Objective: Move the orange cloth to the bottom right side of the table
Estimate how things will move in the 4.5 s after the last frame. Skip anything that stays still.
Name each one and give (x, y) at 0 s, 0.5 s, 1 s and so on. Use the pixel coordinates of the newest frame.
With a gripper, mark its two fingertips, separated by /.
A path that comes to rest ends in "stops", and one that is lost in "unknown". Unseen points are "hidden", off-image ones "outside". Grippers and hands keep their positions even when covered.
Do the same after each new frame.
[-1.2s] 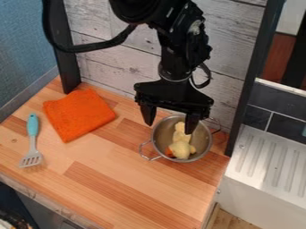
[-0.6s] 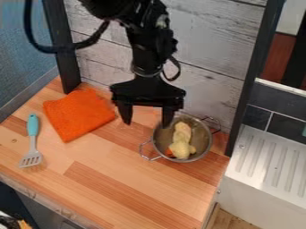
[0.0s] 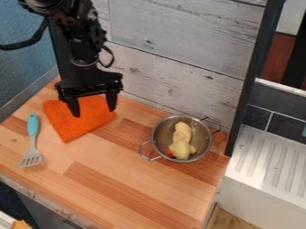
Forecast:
orange cloth: (79, 114) (79, 115) (82, 124) (85, 132) (93, 145) (110, 166) (122, 178) (142, 190) (158, 199) (168, 206)
black robot gripper: (78, 117)/(112, 111) (64, 116)/(95, 108) (67, 128)/(98, 118) (69, 139)/(101, 129) (77, 153)/(109, 145) (91, 173)/(126, 168) (101, 186)/(136, 187) (119, 197)/(156, 203) (136, 205)/(175, 213) (149, 210)/(188, 219)

